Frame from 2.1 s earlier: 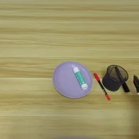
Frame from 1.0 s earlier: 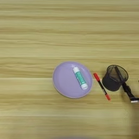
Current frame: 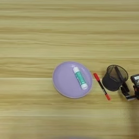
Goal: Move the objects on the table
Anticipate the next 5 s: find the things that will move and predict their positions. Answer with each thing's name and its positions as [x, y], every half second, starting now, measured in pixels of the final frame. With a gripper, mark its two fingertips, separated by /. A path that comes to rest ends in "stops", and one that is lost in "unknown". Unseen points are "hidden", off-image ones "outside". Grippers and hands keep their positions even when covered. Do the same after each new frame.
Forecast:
black mesh pen holder: [115, 78] [114, 77] [113, 76] [113, 76] stops
black robot gripper: [121, 87]/[135, 81] [120, 86]/[134, 80] [120, 85]/[133, 78] [119, 84]/[132, 77] [118, 86]/[132, 78] [117, 86]/[131, 78] [116, 86]/[130, 79] [117, 85]/[130, 79] [117, 85]/[129, 79] [120, 85]/[128, 81] [122, 85]/[127, 82]

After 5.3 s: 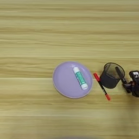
black marker: [123, 80] [124, 76] [126, 70] [128, 62] [125, 55] [100, 56] [77, 60] [72, 67] [71, 73] [69, 79] [68, 81]
black robot gripper: [123, 85]/[127, 83] [124, 81]/[128, 80] [125, 76]/[129, 75] [127, 68]/[131, 66] [124, 62]/[128, 60] [100, 64]/[104, 62] [77, 67]/[82, 65] [73, 74]/[77, 72] [71, 80]/[75, 78] [70, 85]/[74, 83] [68, 85]/[76, 82]

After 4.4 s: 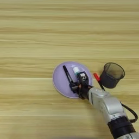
black marker: [69, 79] [68, 81] [67, 83] stops
green and white glue stick: [80, 78] [80, 78] [80, 78] [80, 78] [80, 78] [80, 78] [80, 78] [80, 78] [81, 78] [83, 78] [83, 78]
black robot gripper: [70, 85]/[74, 83] [68, 85]/[75, 82] [66, 85]/[77, 80] [63, 81]/[78, 75] [67, 77]/[82, 71] [69, 76]/[85, 70] [71, 77]/[85, 72] [72, 80]/[85, 74] [73, 83]/[85, 76] [73, 84]/[85, 78] [74, 84]/[85, 79]

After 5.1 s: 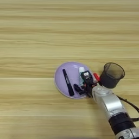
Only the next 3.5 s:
green and white glue stick: [83, 78] [81, 78] [80, 77] [79, 76] [80, 71] [81, 66] [86, 60] [97, 56]
black robot gripper: [74, 84]/[84, 80] [76, 84]/[84, 80] [77, 84]/[84, 80] [78, 83]/[84, 80] [79, 78]/[85, 76] [79, 74]/[86, 71] [84, 68]/[91, 66] [94, 63]/[102, 62]

